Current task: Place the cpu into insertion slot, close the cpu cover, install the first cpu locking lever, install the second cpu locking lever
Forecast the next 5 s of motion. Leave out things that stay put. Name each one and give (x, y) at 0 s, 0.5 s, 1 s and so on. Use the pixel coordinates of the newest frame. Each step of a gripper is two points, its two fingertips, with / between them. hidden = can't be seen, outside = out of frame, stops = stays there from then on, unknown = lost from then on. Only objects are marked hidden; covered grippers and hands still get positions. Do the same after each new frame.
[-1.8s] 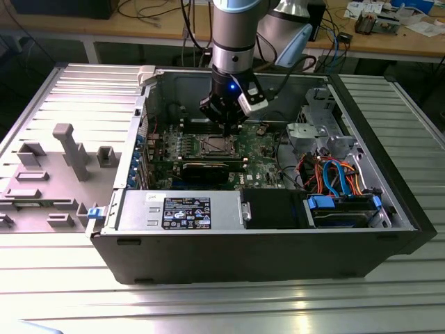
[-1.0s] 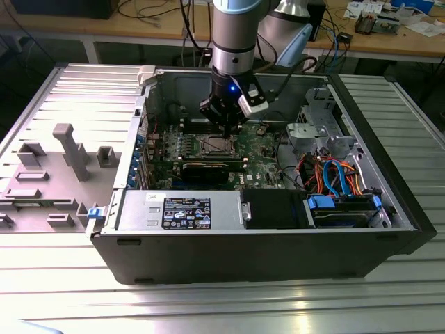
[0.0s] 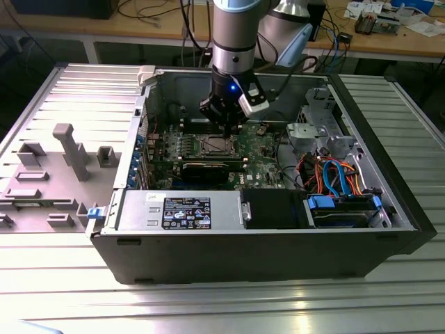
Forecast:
gripper: (227, 137)/(227, 137) (227, 134)/(227, 134) (227, 136)/(227, 136) (227, 137)/(227, 137) (228, 137)/(227, 137) (228, 137)/(227, 137) (228, 136)/(227, 136) (227, 136)/(227, 136) (225, 138)/(225, 138) (225, 142)/(225, 142) (220, 144)/(219, 144)

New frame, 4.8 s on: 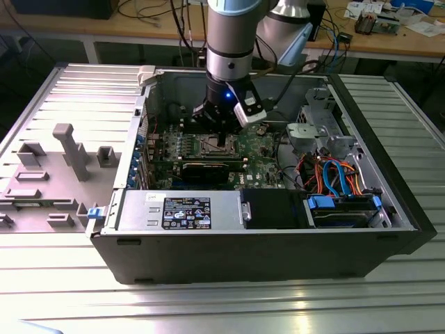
gripper: (223, 142)/(223, 142) (215, 147)/(215, 147) (212, 149)/(212, 149) (212, 149)/(211, 149) (212, 148)/(211, 148) (212, 148)/(211, 148) (211, 148)/(211, 148) (209, 149)/(209, 149) stops

